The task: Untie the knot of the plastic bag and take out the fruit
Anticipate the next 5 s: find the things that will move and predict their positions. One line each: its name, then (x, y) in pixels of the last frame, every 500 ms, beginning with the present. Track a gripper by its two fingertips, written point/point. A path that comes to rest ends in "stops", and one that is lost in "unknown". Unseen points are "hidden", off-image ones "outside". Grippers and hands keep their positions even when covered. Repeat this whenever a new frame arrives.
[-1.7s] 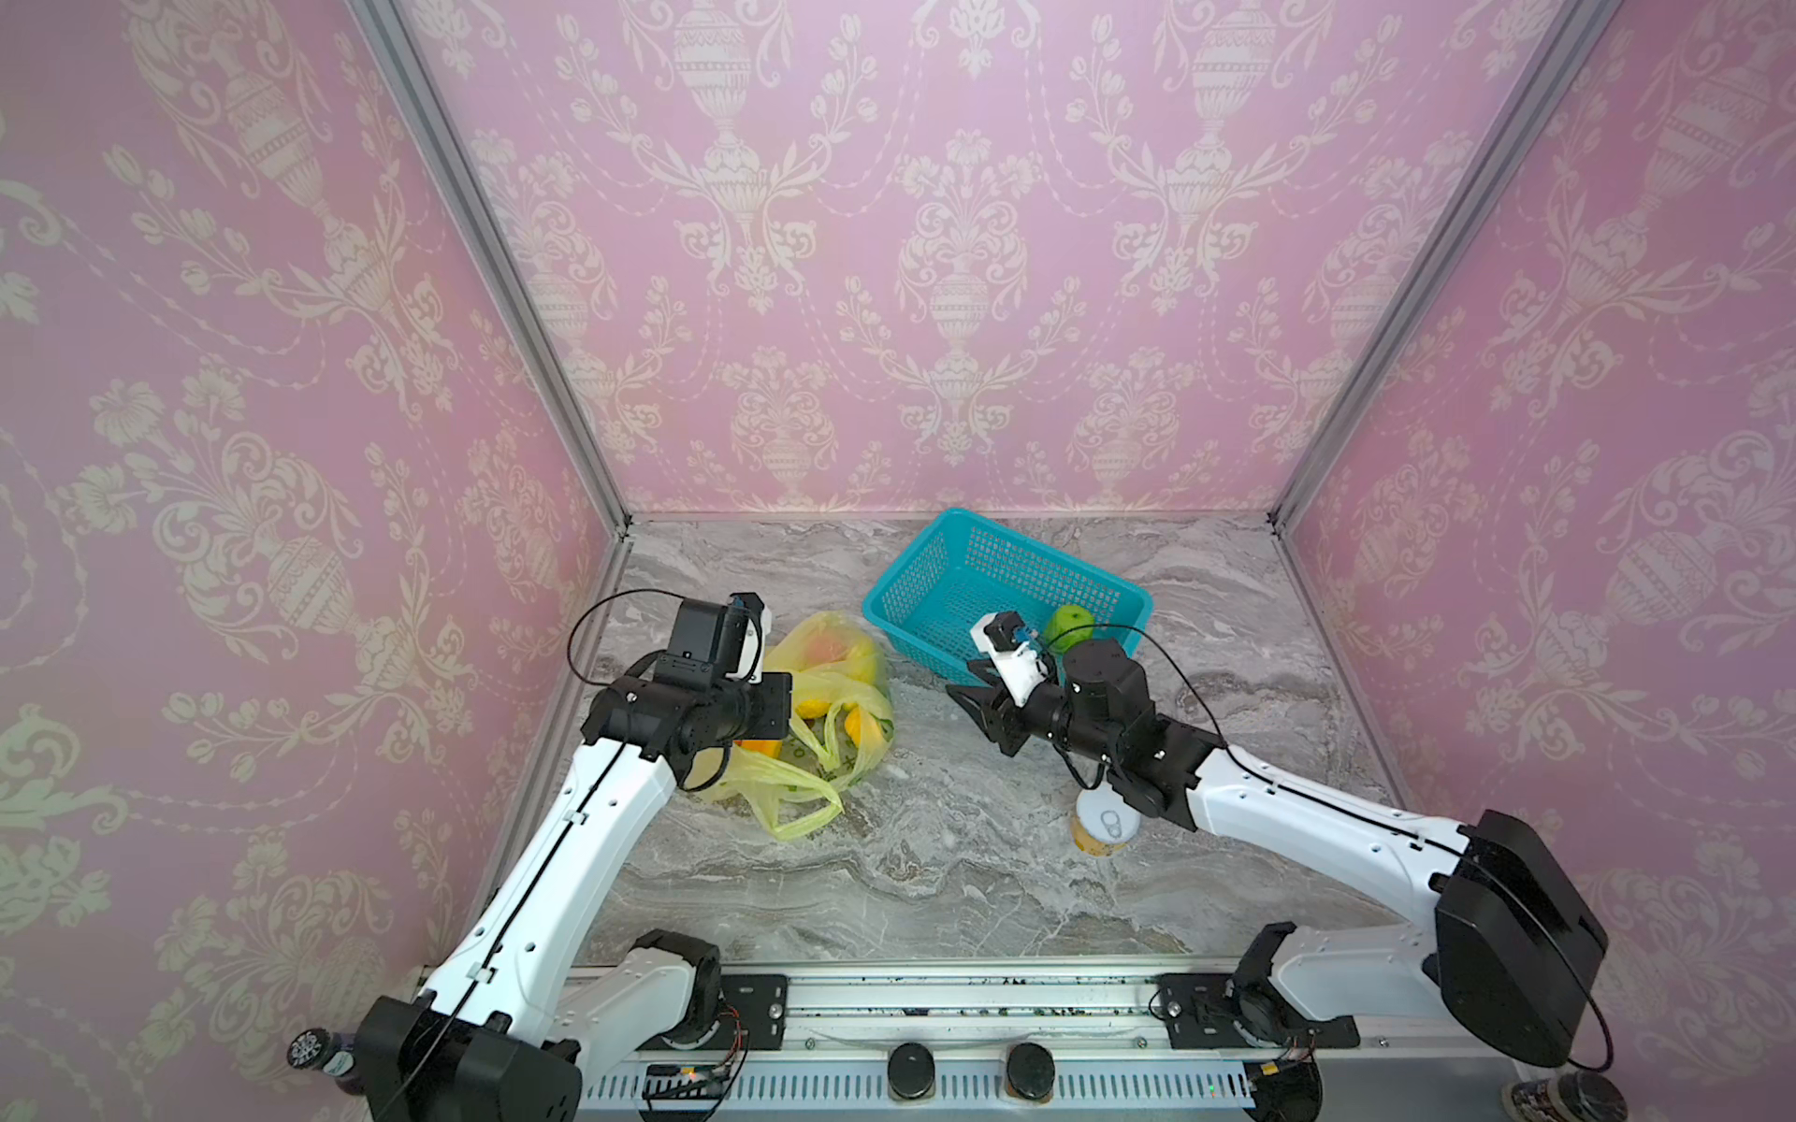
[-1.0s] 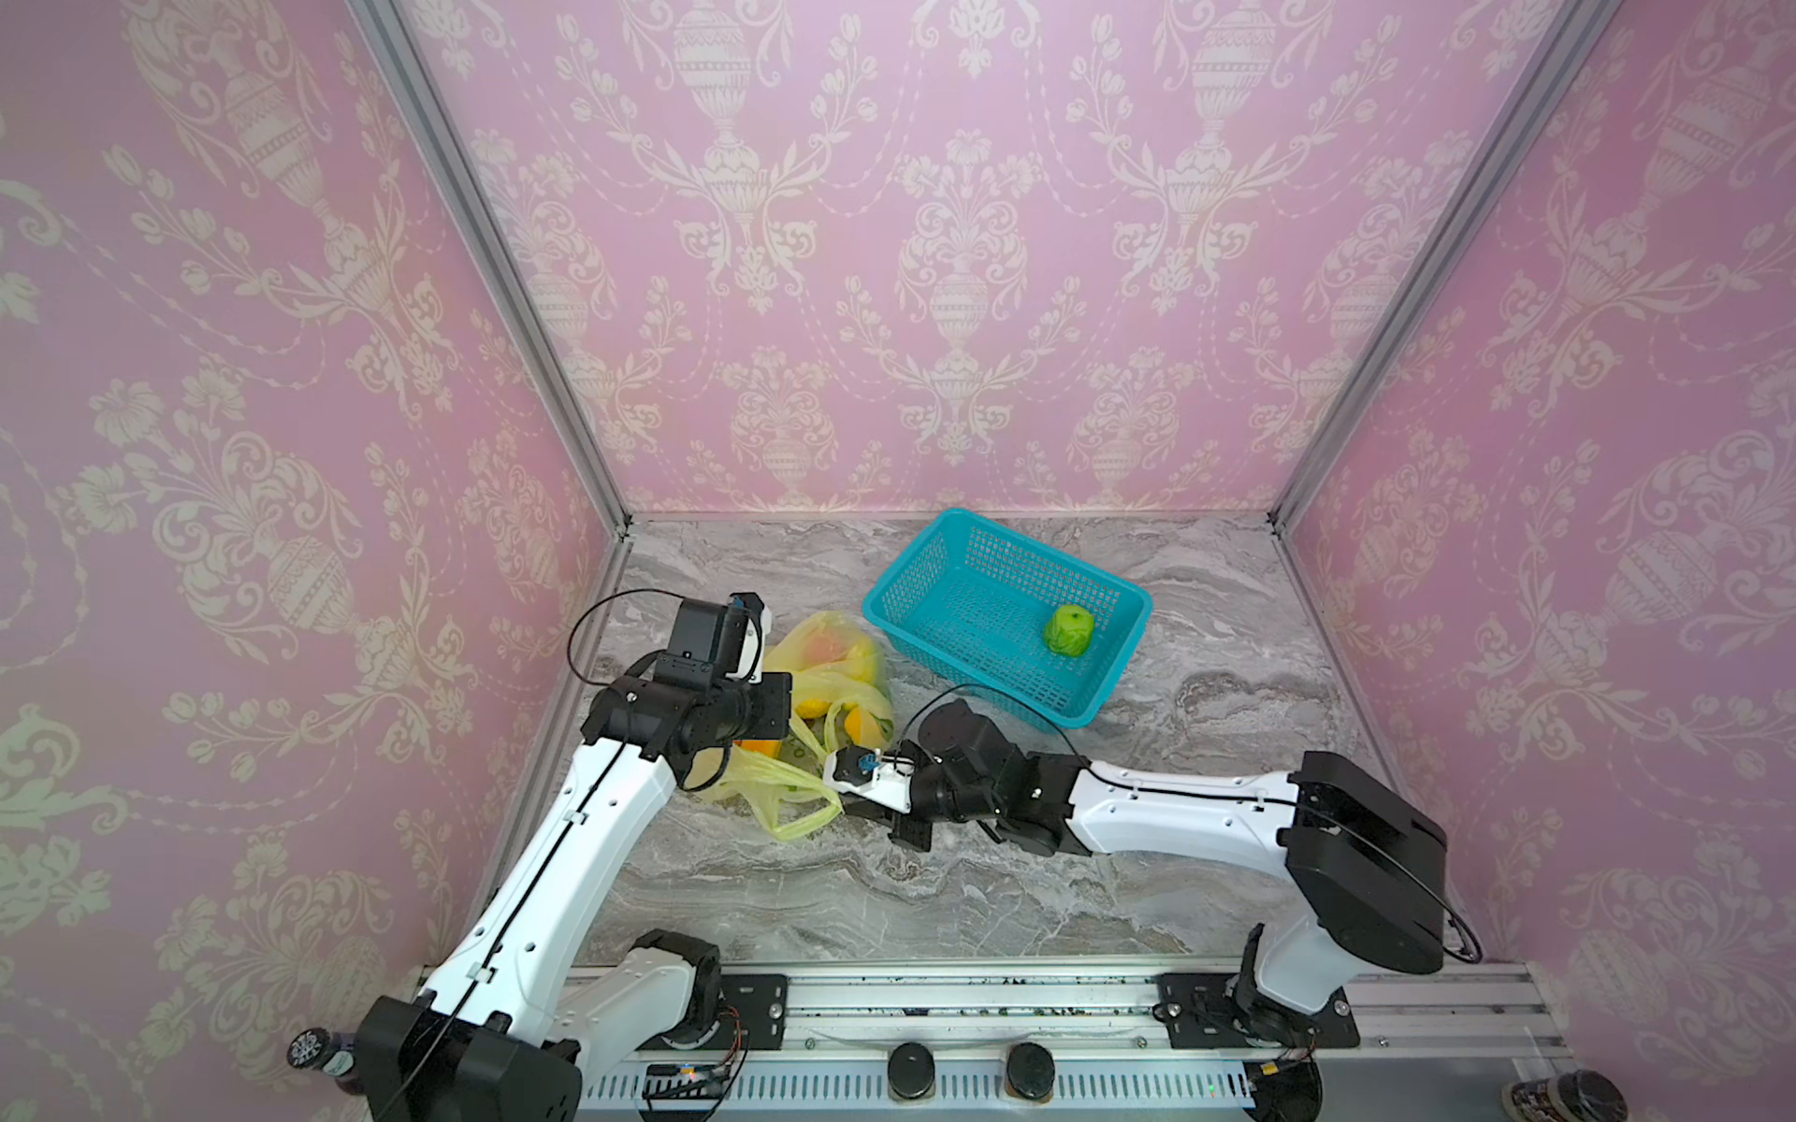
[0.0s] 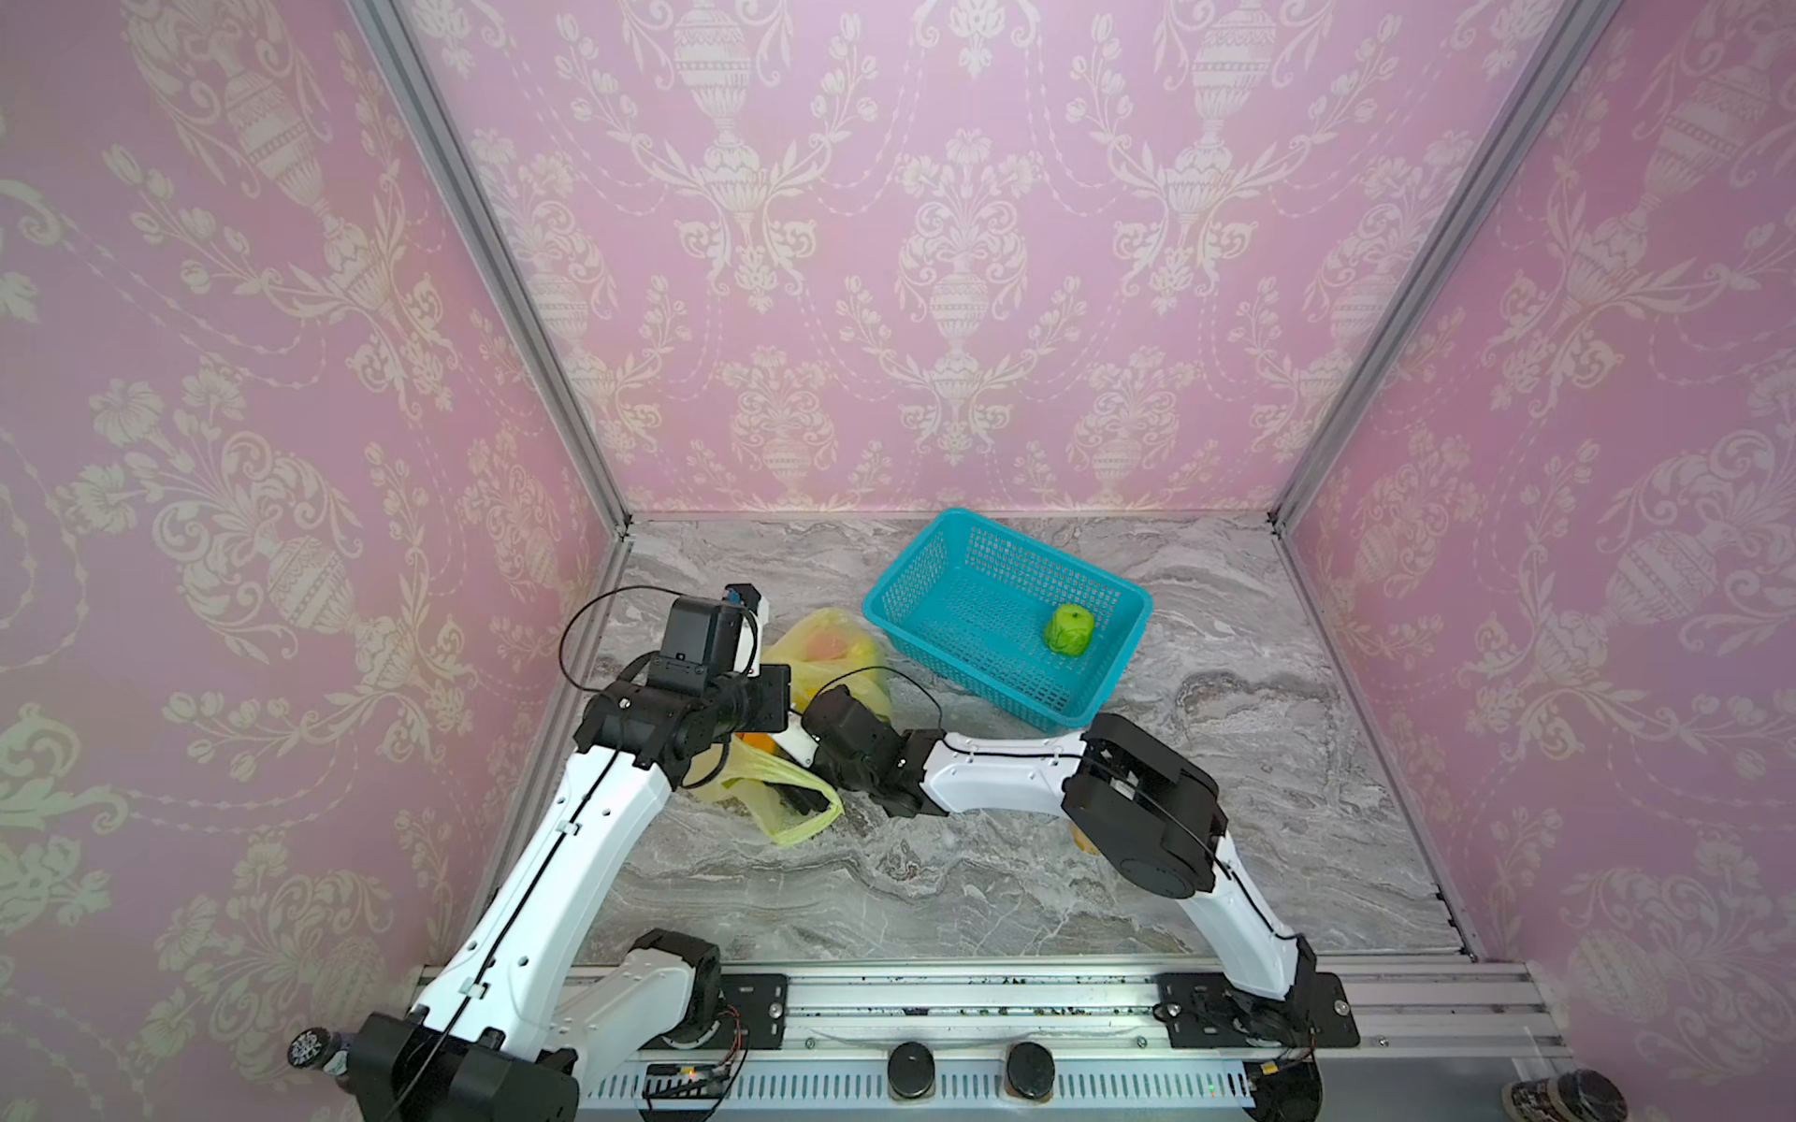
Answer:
long orange-yellow fruit: (760, 732) hidden hidden (781, 730) (796, 731) (813, 749) (884, 734) (978, 658) (1022, 605) (1010, 617) hidden
robot's right gripper: (765, 779)/(793, 736) (732, 761)/(780, 726) (740, 744)/(782, 721) (787, 760)/(810, 745) (793, 753)/(814, 738) (792, 796)/(812, 772) (879, 765)/(903, 744) (995, 672)/(1022, 663) (1002, 619)/(1026, 616) (1019, 644)/(1041, 640) (1018, 645)/(1063, 639)

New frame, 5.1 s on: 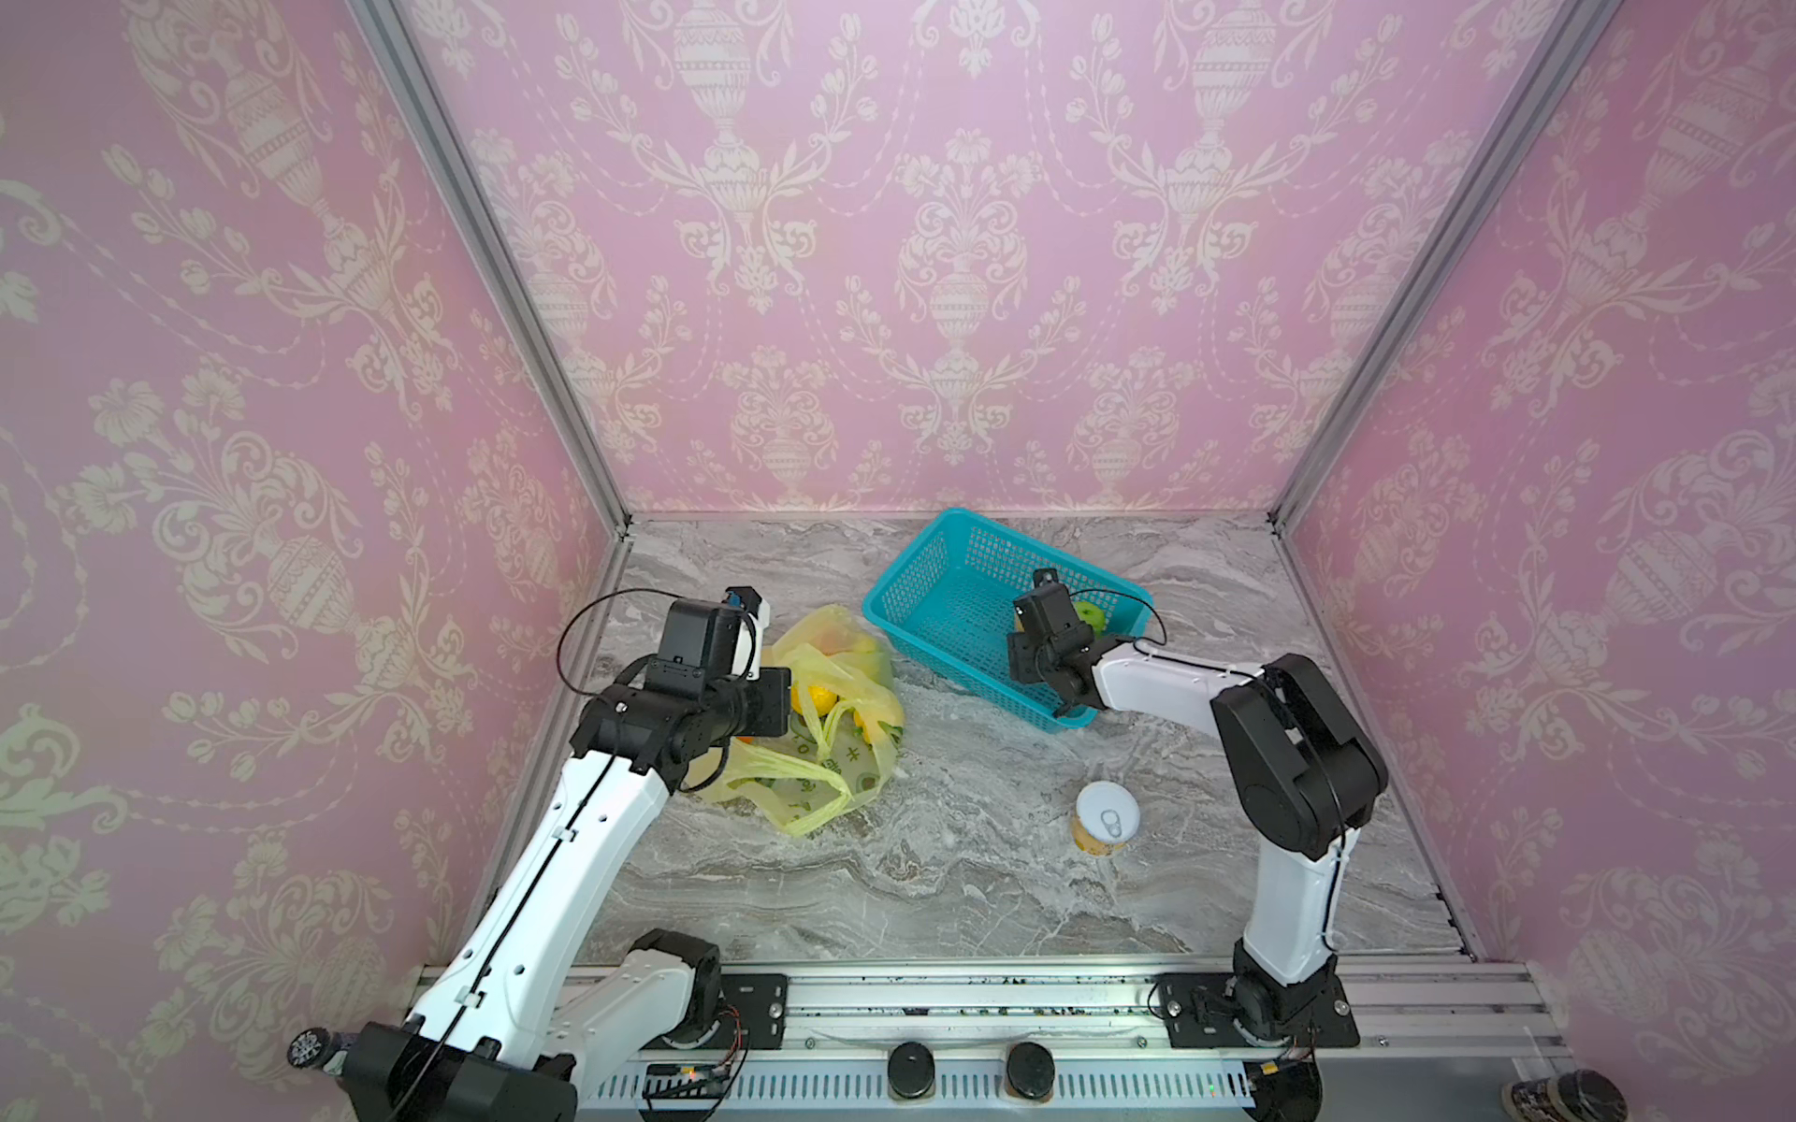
robot's right gripper: (1021, 648)/(1068, 642) (1049, 641)/(1100, 639) (1008, 669)/(1051, 654) (845, 817)/(854, 786) (824, 788)/(828, 776) (783, 779)/(790, 765) (793, 723)/(822, 696) (832, 711)/(878, 675) (867, 706)/(911, 680) (877, 729)/(905, 710) (845, 770)/(869, 742)

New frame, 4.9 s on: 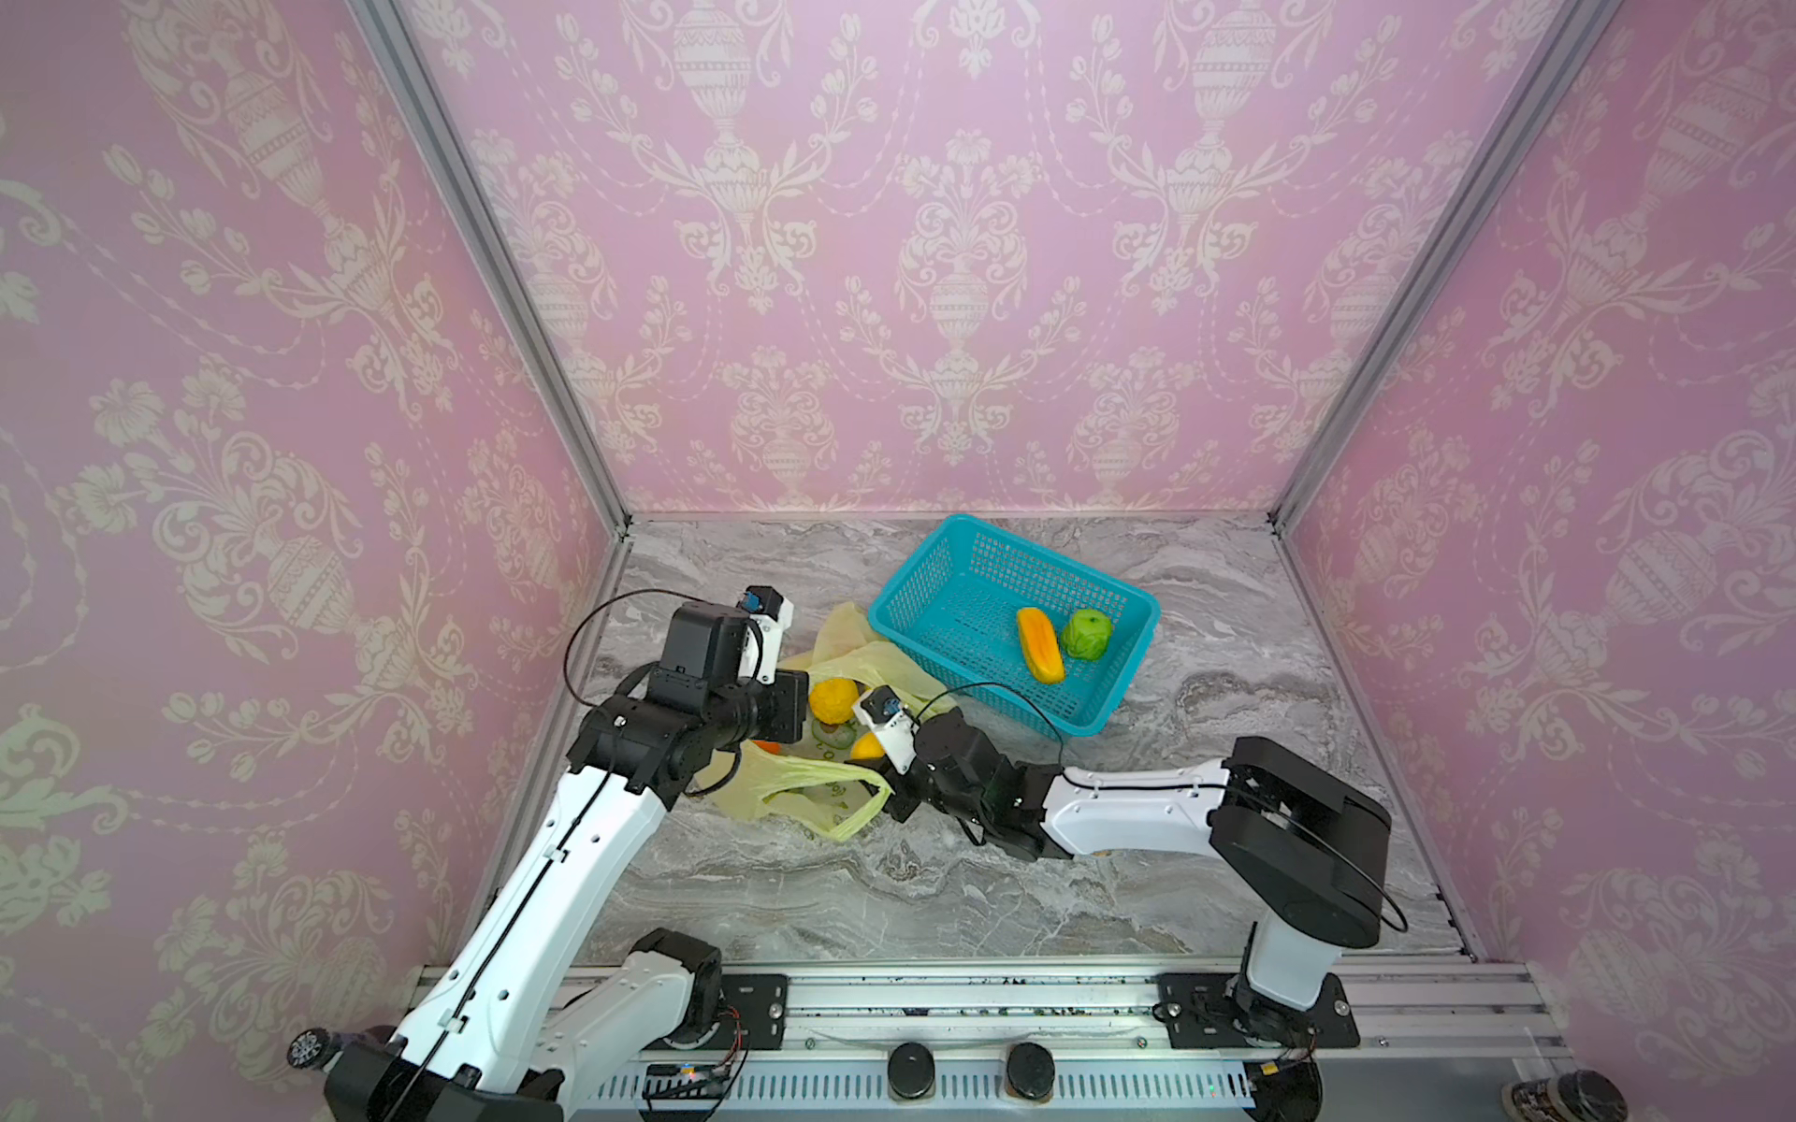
small orange-yellow fruit: (870, 749) (938, 729) (1053, 682) (1038, 628) hidden hidden hidden (1002, 679) stops
robot's right gripper: (848, 763)/(873, 737) (864, 751)/(886, 717) (1031, 675)/(1066, 655) (1006, 639)/(1039, 630) (995, 654)/(1026, 646) (998, 646)/(1029, 638) (996, 655)/(1041, 644) (1026, 656)/(1070, 646) (934, 762)/(956, 721) (869, 821)/(877, 781) (847, 785)/(853, 769)

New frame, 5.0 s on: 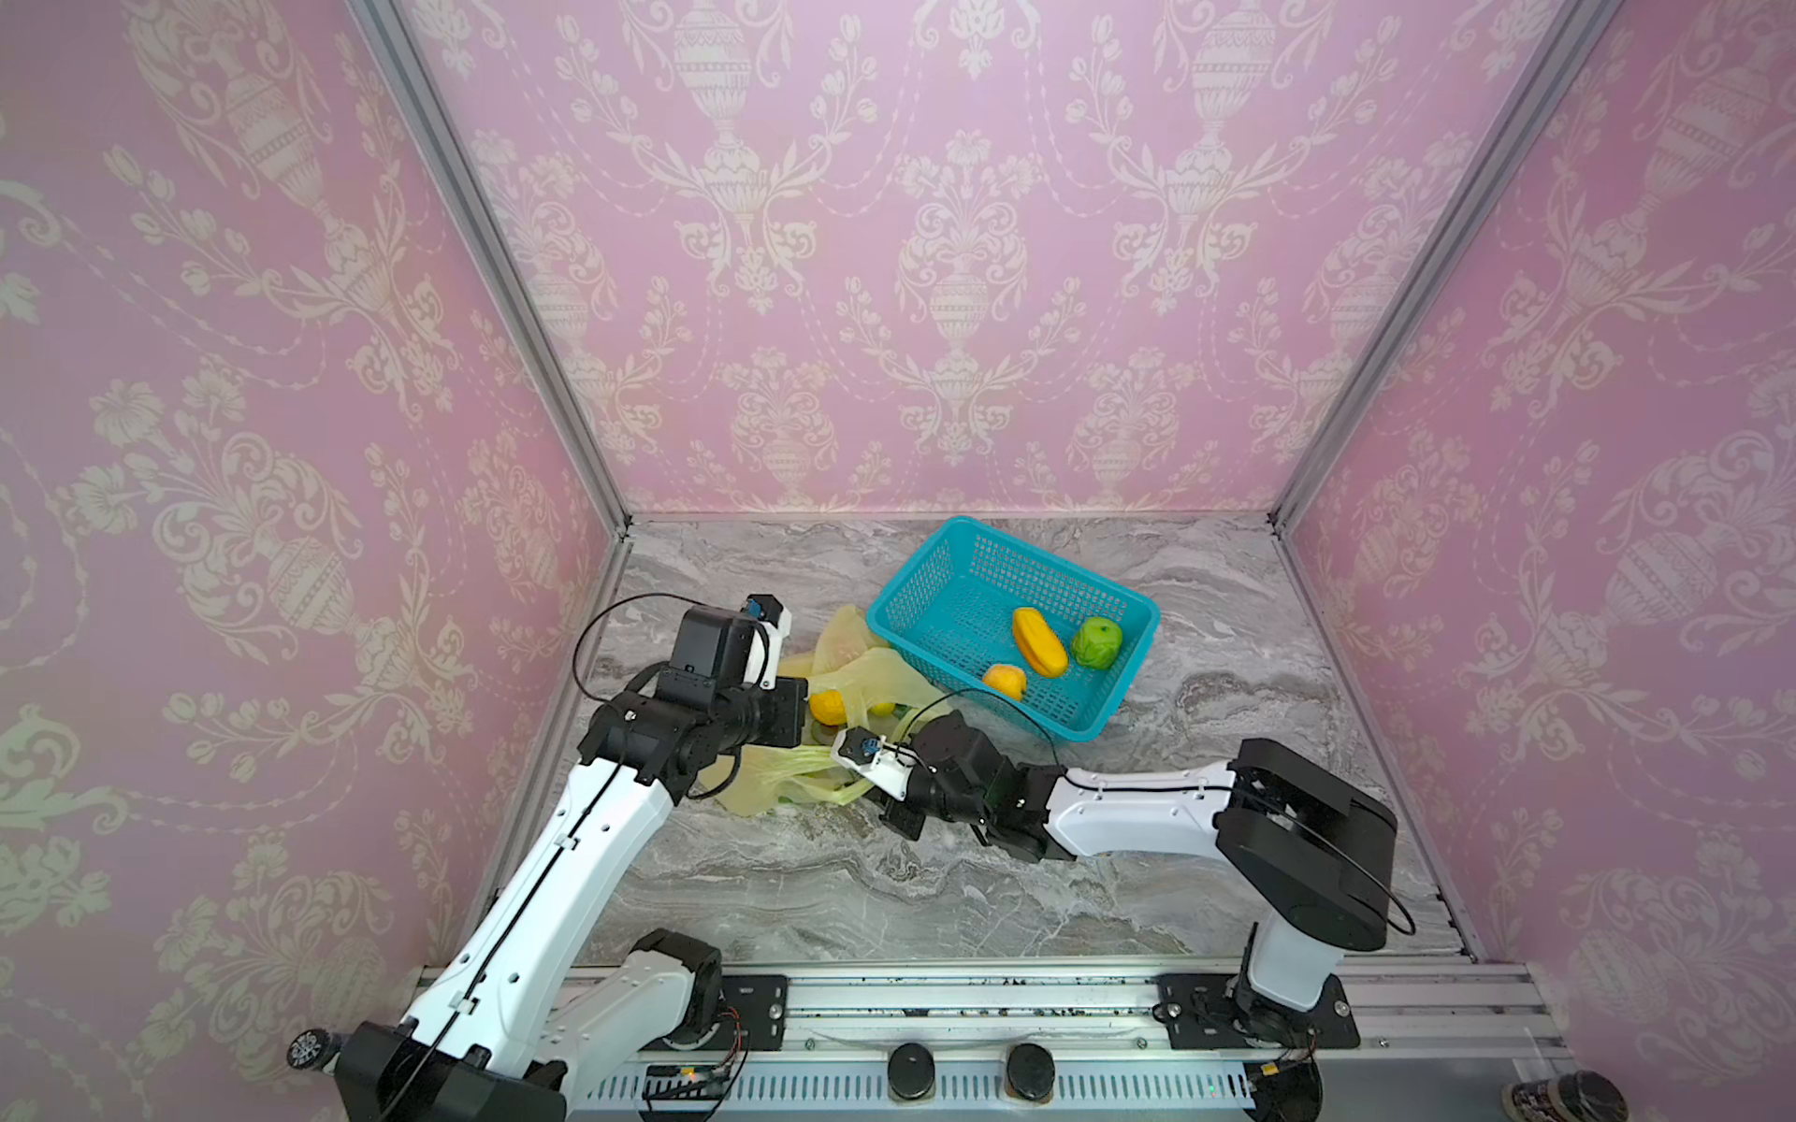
robot's right gripper: (847, 785)/(853, 769) (884, 761)/(895, 742) (875, 749)/(880, 739) (830, 775)/(839, 757) (804, 754)/(837, 718) (819, 721)/(866, 691) (832, 720)/(858, 706) (860, 713)/(872, 706) (814, 700)/(863, 678) (825, 692)/(864, 679) (829, 714)/(866, 692)

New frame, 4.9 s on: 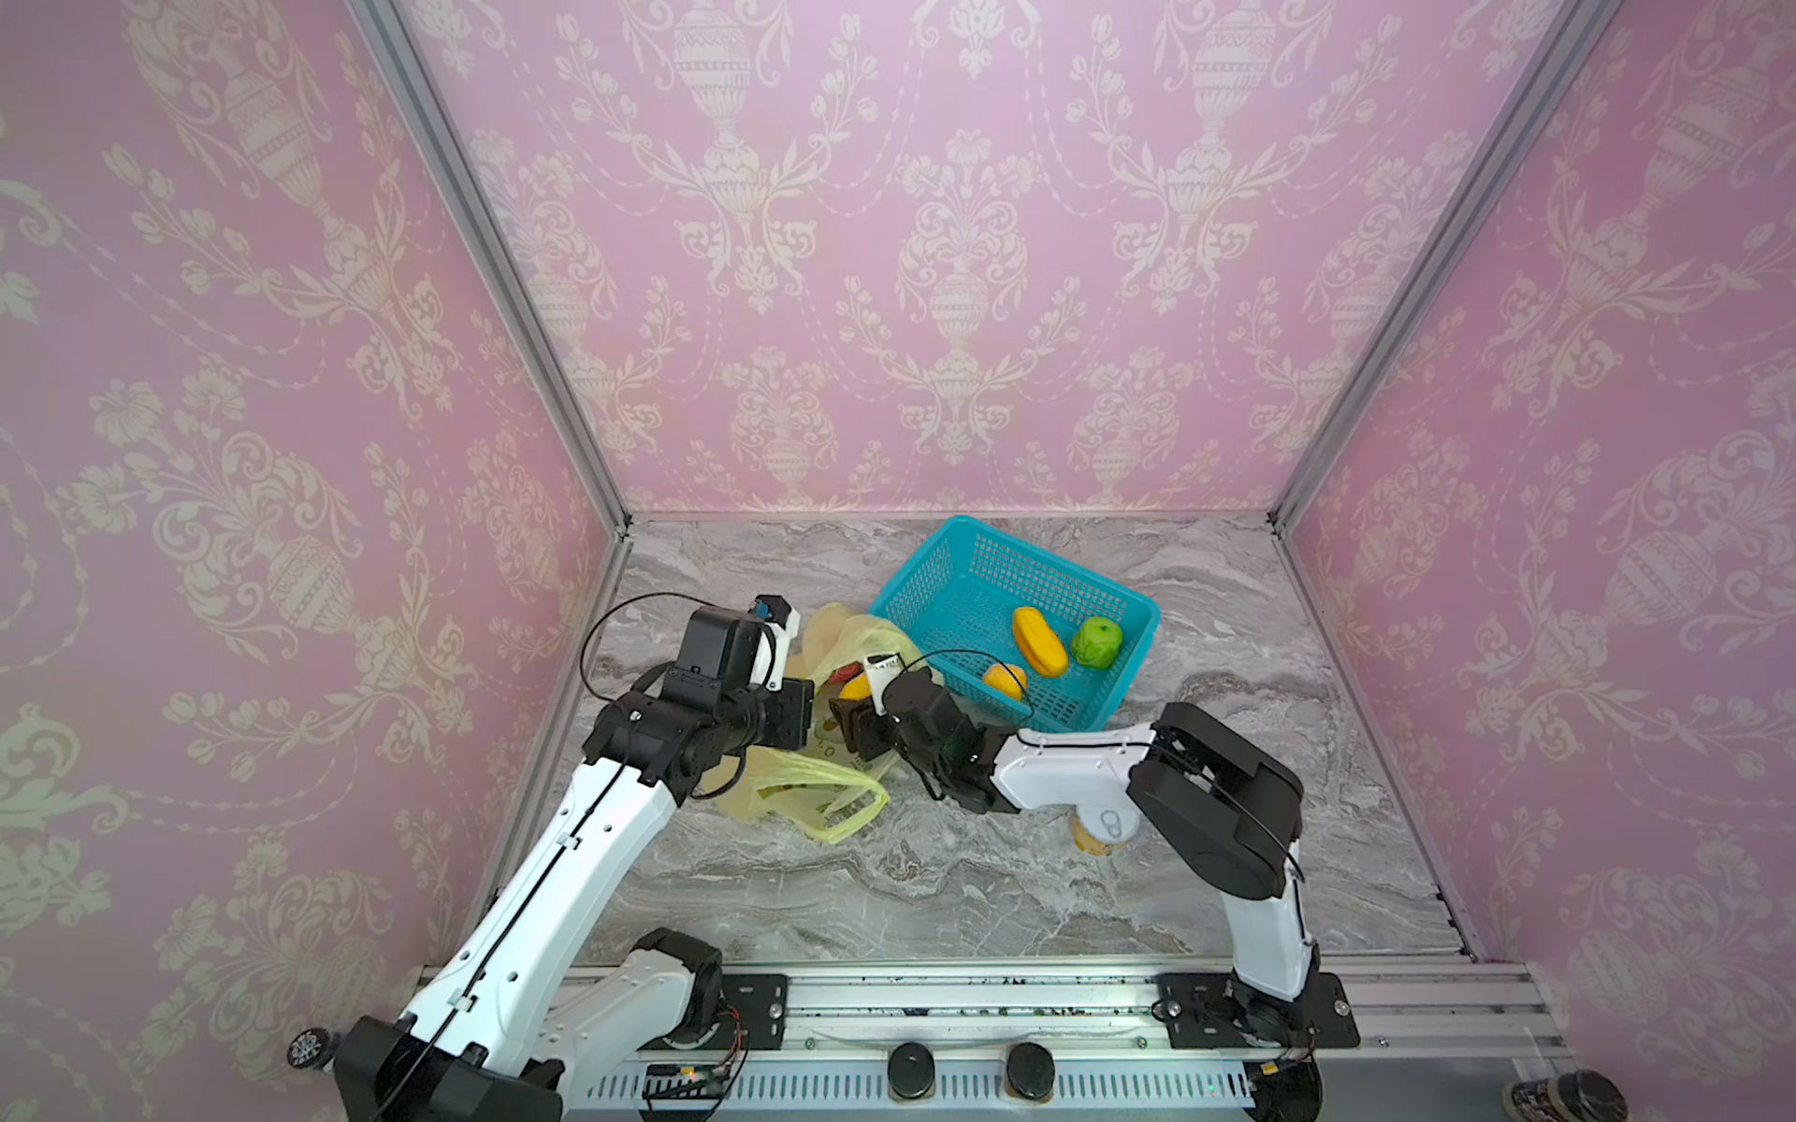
small orange-yellow fruit: (1005, 682) (1005, 682) (1005, 682) (1005, 682) (1005, 682) (1005, 682) (1005, 682) (1005, 683) (1014, 689) (1032, 699) (1036, 701)
round yellow fruit: (853, 690) (836, 724) (826, 756) (851, 775) (945, 742) (1052, 658) (996, 638) (964, 633) (988, 646) (1000, 664) (1002, 666)
robot's right gripper: (831, 704)/(869, 686) (840, 748)/(872, 719) (779, 780)/(810, 746) (798, 825)/(823, 777) (894, 781)/(922, 727) (1011, 644)/(1052, 630) (941, 643)/(978, 630) (941, 635)/(978, 624) (974, 643)/(1011, 635) (985, 650)/(1038, 640) (1010, 672)/(1038, 656)

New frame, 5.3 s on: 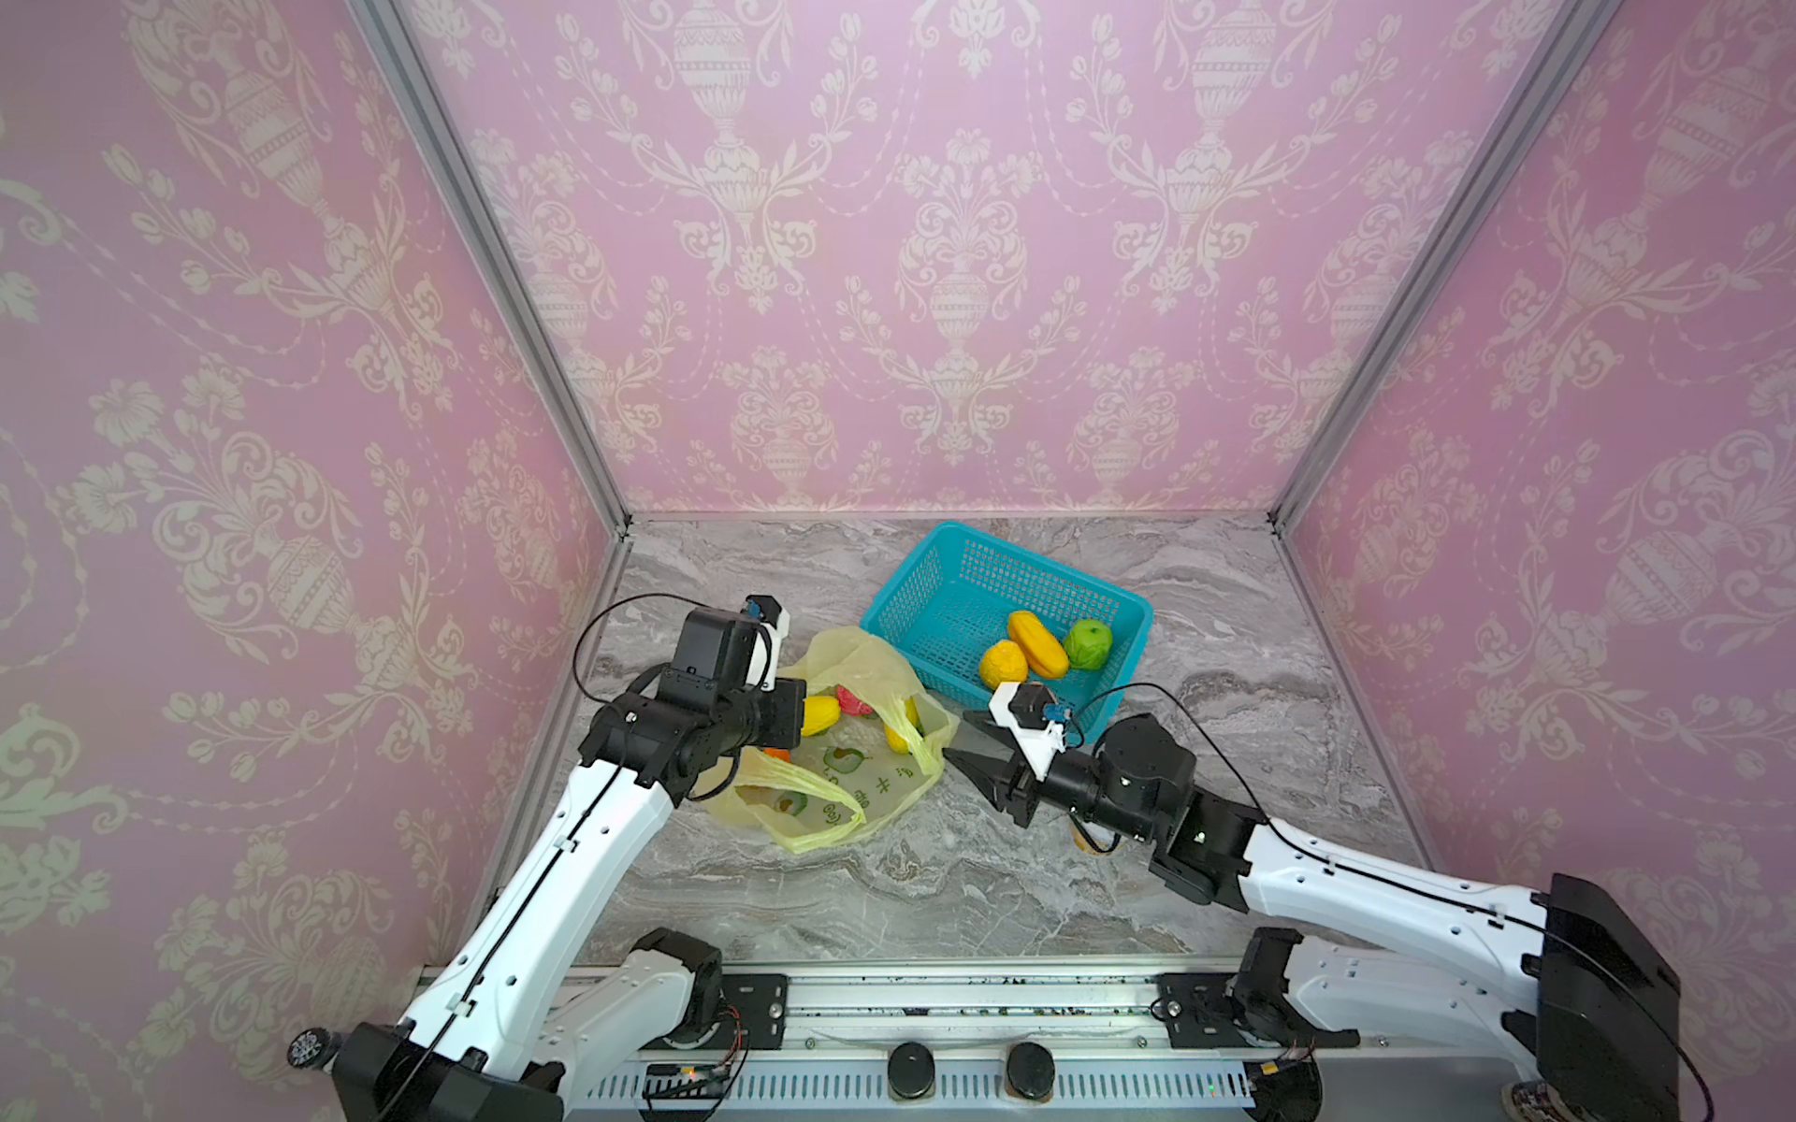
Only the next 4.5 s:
robot's right gripper: (943, 751)/(962, 718) (878, 762)/(891, 735) (907, 774)/(931, 723) (864, 810)/(896, 736) (975, 646)/(976, 645) (995, 640)/(1036, 626) (1035, 685)/(1092, 650) (1005, 796)/(1023, 743) (869, 814)/(881, 780) (842, 783)/(856, 751)

